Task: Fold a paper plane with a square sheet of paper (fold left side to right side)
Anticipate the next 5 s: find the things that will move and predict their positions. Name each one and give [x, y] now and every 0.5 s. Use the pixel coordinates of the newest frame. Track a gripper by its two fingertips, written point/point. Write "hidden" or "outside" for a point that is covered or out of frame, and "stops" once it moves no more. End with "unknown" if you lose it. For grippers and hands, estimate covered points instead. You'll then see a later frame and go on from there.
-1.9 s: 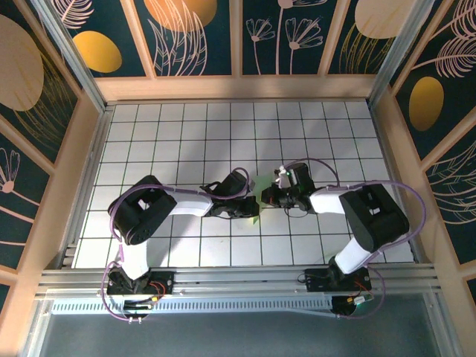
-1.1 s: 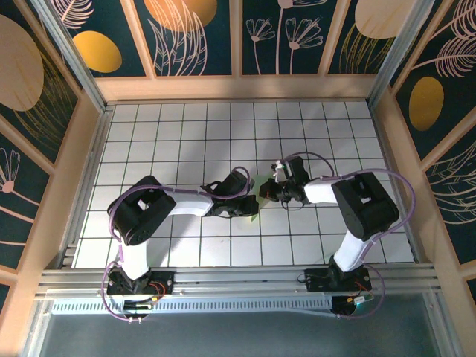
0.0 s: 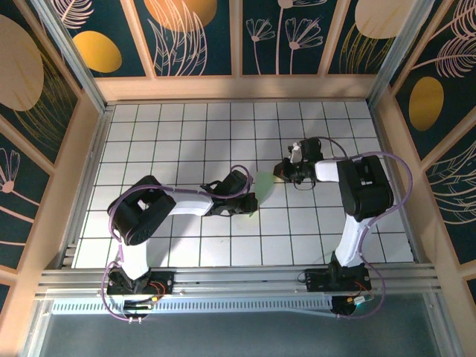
robot's right gripper: [274, 174]/[274, 174] [286, 164]/[286, 164] [263, 194]/[264, 194] [257, 198]/[257, 198] stops

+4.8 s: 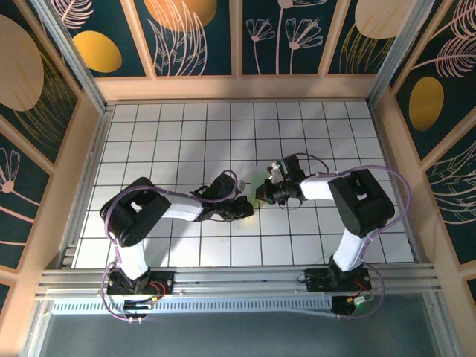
robot's left gripper: [253, 213]/[253, 213] [254, 215]/[254, 215] [253, 216]/[253, 216] [247, 223]/[247, 223] [253, 205]/[253, 205] [250, 211]/[251, 211] [251, 211]/[251, 211] [251, 210]/[251, 210] [258, 201]/[258, 200] [257, 202]/[257, 202] [255, 206]/[255, 206]
robot's right gripper: [256, 199]/[256, 199] [256, 199]/[256, 199] [255, 199]/[256, 199] [255, 198]/[255, 198] [255, 198]/[255, 198] [255, 197]/[255, 198] [260, 189]/[260, 189] stops

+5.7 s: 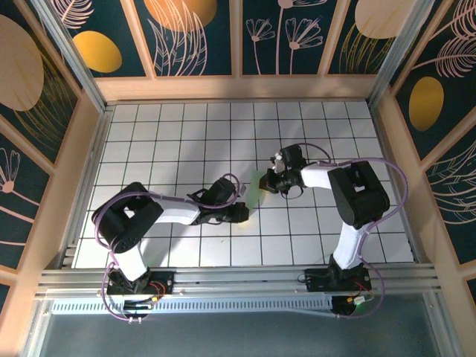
green sheet of paper: [260, 188] [261, 188] [261, 188] [262, 188] [260, 185] [256, 187] [251, 188] stops
robot's left gripper: [248, 217]/[248, 217] [239, 220]/[239, 220] [217, 189]/[227, 188] [210, 186]/[221, 184] [205, 184]/[218, 182] [191, 172]/[207, 166] [197, 180]/[208, 173] [201, 187]/[211, 180] [199, 185]/[210, 178] [185, 178]/[199, 170] [181, 183]/[196, 174]
robot's right gripper: [260, 188]/[260, 188] [259, 182]/[264, 184] [259, 172]/[274, 173] [259, 181]/[270, 181] [267, 178]/[268, 178] [260, 165]/[260, 165] [246, 184]/[247, 184] [253, 185]/[253, 185] [254, 180]/[263, 183] [243, 191]/[254, 190] [245, 196]/[254, 195]

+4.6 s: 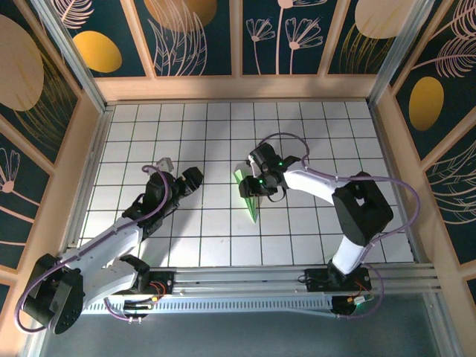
green sheet of paper: [247, 190] [248, 190] [249, 190] [248, 183] [253, 160] [258, 147] stops
robot's left gripper: [184, 180]/[198, 171] [181, 183]/[196, 174] [179, 184]/[194, 175] [178, 184]/[193, 175] [171, 185]/[189, 176] stops
robot's right gripper: [243, 194]/[255, 192] [245, 197]/[253, 196] [249, 199]/[251, 198] [249, 201]/[251, 201] [251, 157]/[252, 157] [258, 154]/[258, 154] [259, 156]/[260, 156] [257, 159]/[262, 159] [253, 158]/[265, 158] stops

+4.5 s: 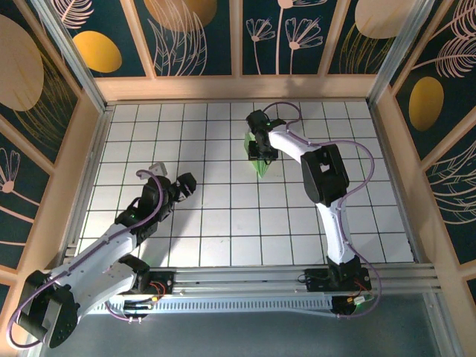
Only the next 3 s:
robot's left gripper: [170, 186]/[189, 177] [170, 185]/[190, 176] [156, 171]/[180, 161] [121, 170]/[148, 160] [120, 166]/[147, 158] [124, 165]/[151, 159] [125, 168]/[152, 162]
robot's right gripper: [254, 158]/[266, 158] [254, 157]/[266, 157] [260, 148]/[284, 148] [311, 160]/[336, 167] [321, 166]/[347, 172] [325, 161]/[350, 165] [322, 160]/[347, 164]

